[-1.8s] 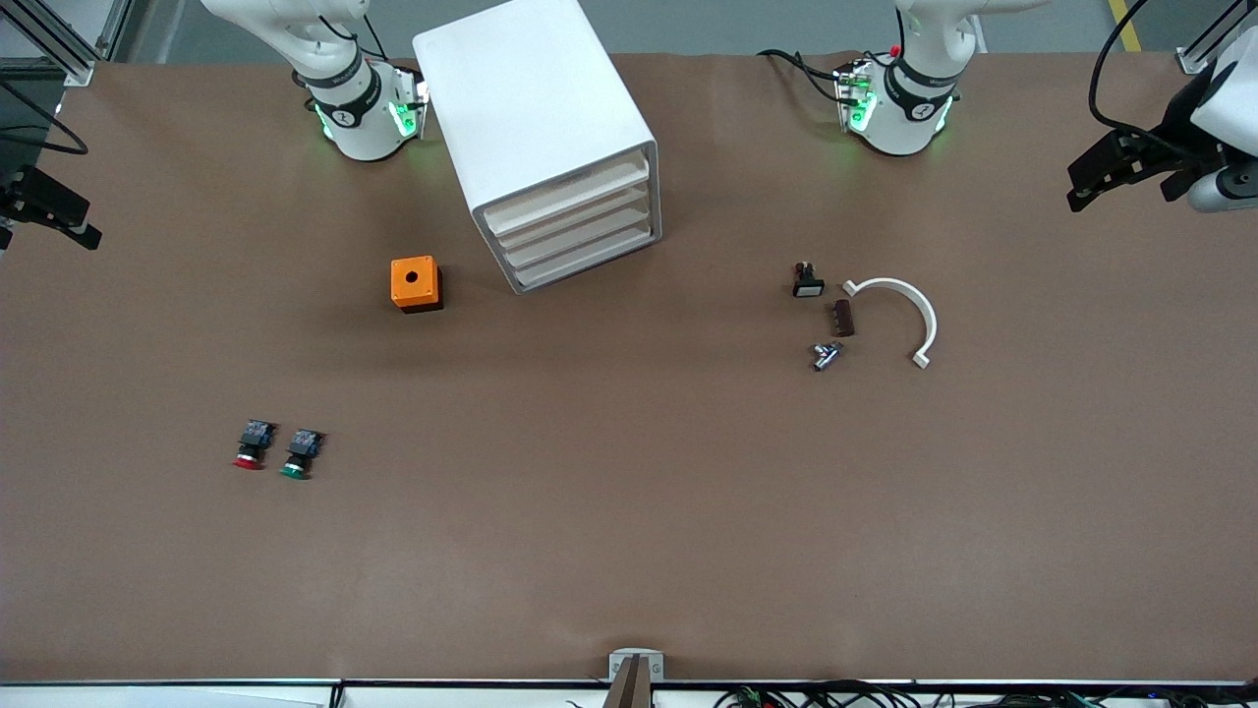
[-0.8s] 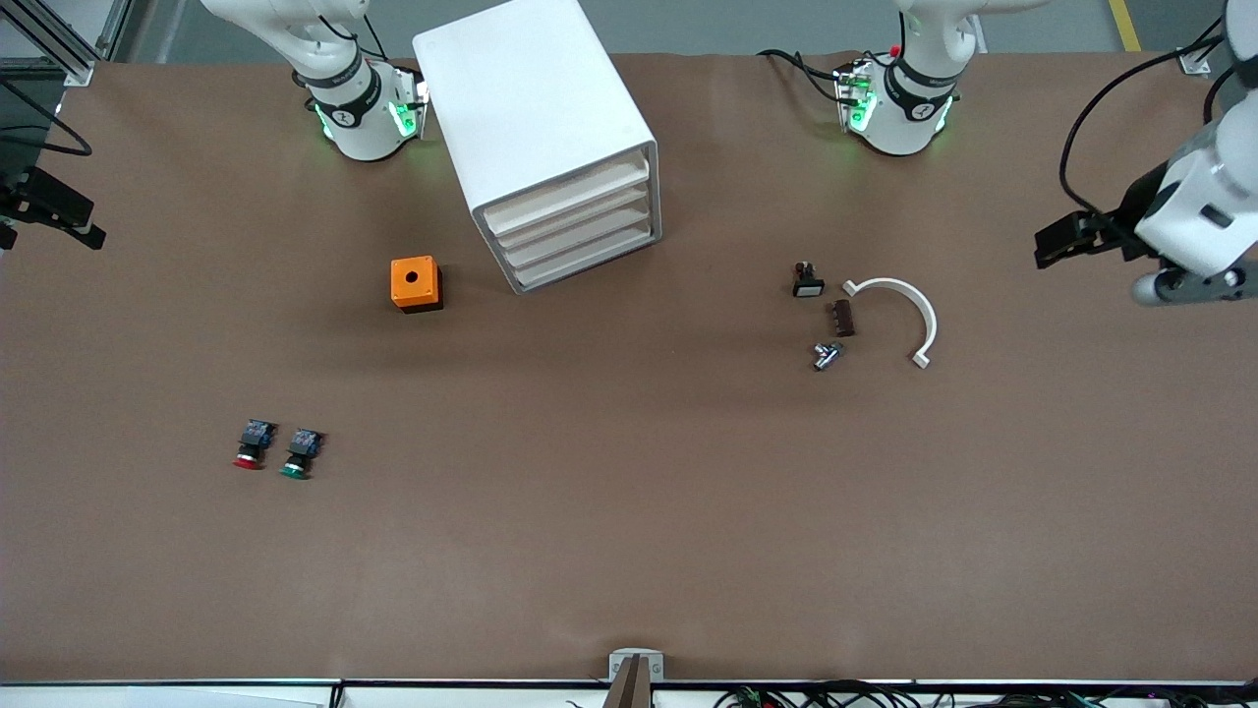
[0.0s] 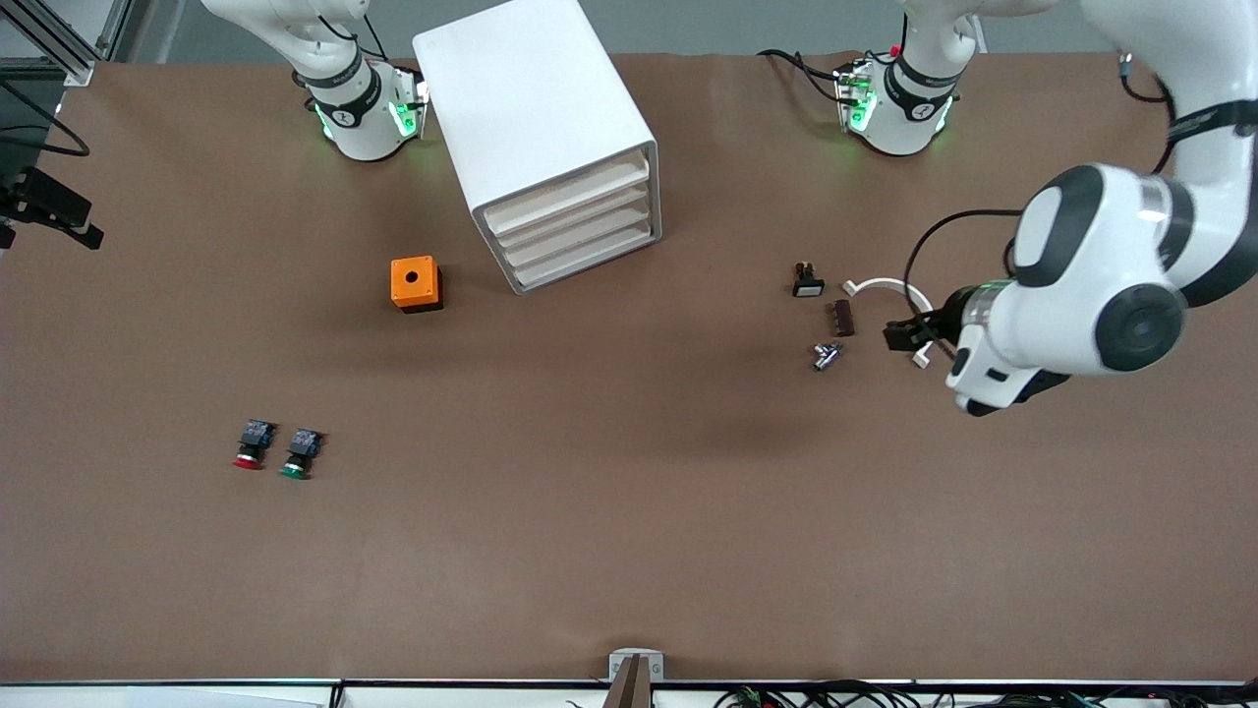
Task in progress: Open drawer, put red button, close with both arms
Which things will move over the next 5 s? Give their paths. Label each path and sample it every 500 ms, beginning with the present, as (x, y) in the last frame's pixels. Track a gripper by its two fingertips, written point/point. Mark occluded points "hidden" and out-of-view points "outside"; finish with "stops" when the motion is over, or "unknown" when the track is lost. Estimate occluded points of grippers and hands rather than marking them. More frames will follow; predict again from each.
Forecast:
white drawer: (552, 163) (552, 163) (552, 163) (552, 163) (552, 163) (552, 163) (552, 163) (552, 163) (560, 184) (580, 230) (590, 252)
robot's left gripper: (892, 326)/(951, 300) (775, 347)/(815, 304) (677, 352)/(687, 299) (627, 323)/(622, 271) (600, 290)/(587, 248) (597, 260)/(587, 227) (588, 236)/(581, 211) (581, 222)/(577, 208) (592, 243)/(590, 237) (629, 299)/(627, 293) (649, 336)/(647, 301)
robot's right gripper: (14, 242)/(97, 242) (14, 242)/(97, 242) (13, 241)/(97, 242) (14, 241)/(97, 242) (4, 241)/(89, 242) (67, 300)/(140, 302) (112, 369)/(176, 374) (167, 404)/(223, 411) (197, 424)/(249, 434) (225, 428)/(272, 440) (234, 429)/(277, 439)

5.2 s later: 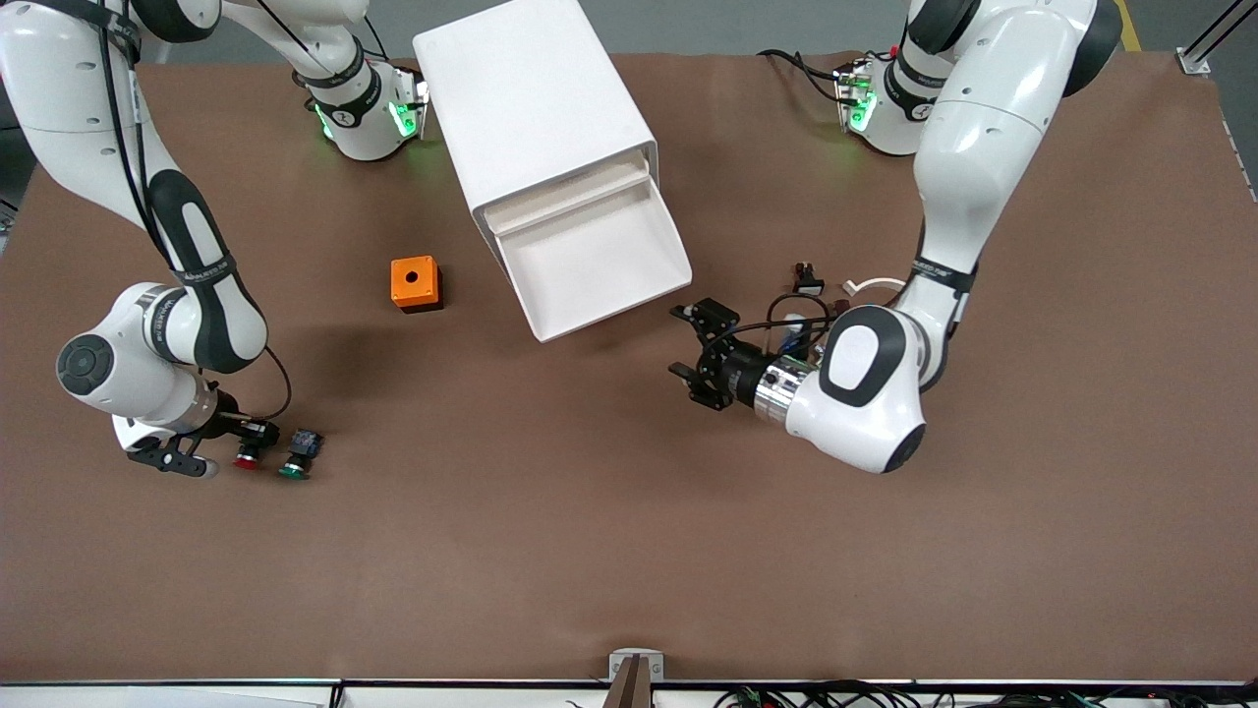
red push button: (254, 444) (250, 444) (346, 378) (444, 311) (535, 252) (581, 259) (592, 270) stops
robot's left gripper: (672, 363)/(673, 311) (773, 395)/(776, 332) (831, 406)/(843, 340) (878, 401)/(900, 336) (867, 393)/(898, 333) (862, 388)/(896, 329) (844, 382)/(880, 324) (825, 371)/(863, 316) (832, 371)/(878, 321) (781, 368)/(839, 336) (675, 377)/(730, 357)
robot's right gripper: (244, 431)/(272, 438) (245, 433)/(266, 438) (274, 379)/(296, 389) (414, 288)/(432, 307) (543, 235)/(558, 255) (590, 248)/(601, 268) (600, 256)/(611, 276) (602, 251)/(620, 283) (547, 259)/(584, 303) (383, 292)/(437, 327) (163, 311)/(228, 329)

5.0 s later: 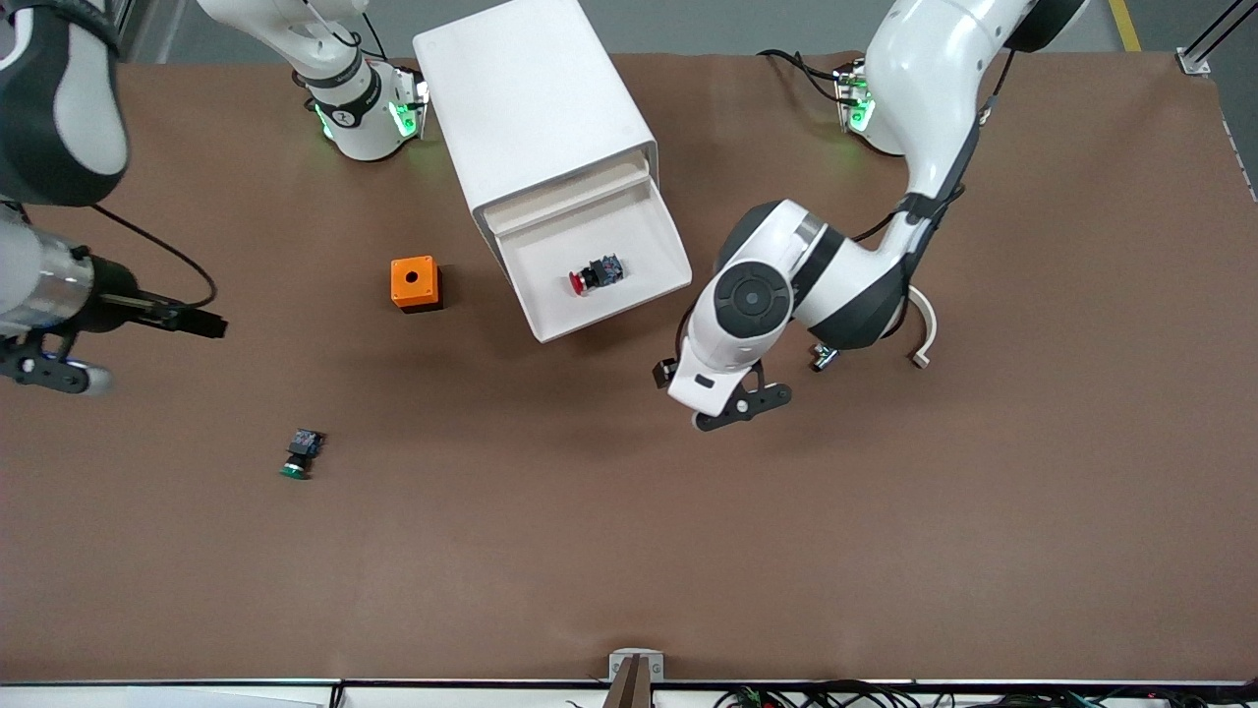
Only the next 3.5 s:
white drawer: (590, 252) (590, 252) (582, 236) (553, 164) stops
robot's left gripper: (672, 377)/(727, 358) (619, 353)/(671, 336) (585, 316)/(635, 299) (553, 266)/(601, 247) (544, 249)/(591, 228) (599, 315)/(648, 285) (787, 394)/(842, 357) (977, 365)/(1052, 343)
robot's right gripper: (156, 311)/(222, 328) (71, 319)/(141, 328) (78, 335)/(149, 341) (88, 341)/(161, 343) (50, 319)/(126, 320) (17, 270)/(96, 273) (42, 261)/(124, 259) (43, 249)/(124, 247)

